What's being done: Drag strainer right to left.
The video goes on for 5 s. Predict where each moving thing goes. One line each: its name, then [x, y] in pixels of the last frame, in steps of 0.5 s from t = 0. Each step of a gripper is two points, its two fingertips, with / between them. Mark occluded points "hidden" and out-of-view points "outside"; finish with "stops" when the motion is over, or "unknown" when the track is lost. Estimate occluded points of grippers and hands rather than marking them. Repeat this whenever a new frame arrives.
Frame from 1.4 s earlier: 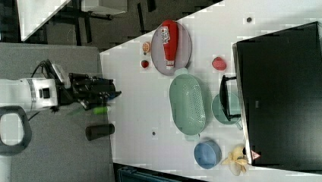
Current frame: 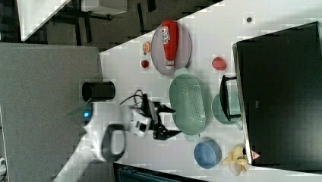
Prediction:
green oval strainer: [188, 105] [188, 105] [187, 105] [183, 105] [176, 106] [164, 111] [154, 114] [146, 115] [139, 115] [132, 116] [131, 116]
black robot gripper: [176, 111]/[182, 132] [181, 105]/[186, 125] [186, 98]/[190, 118] [178, 98]/[182, 117] [170, 99]/[173, 117] [161, 102]/[163, 120] [153, 105]/[155, 122] [147, 105]/[149, 121] [141, 106]/[142, 121] [134, 107]/[134, 123] [134, 109]/[137, 125]

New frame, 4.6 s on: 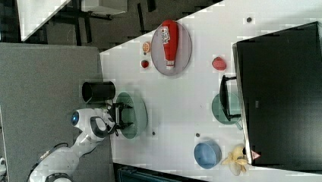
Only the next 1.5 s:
black robot gripper: [133, 108]/[133, 123] [134, 109]/[137, 125] [133, 96]/[142, 118] [132, 83]/[146, 111]

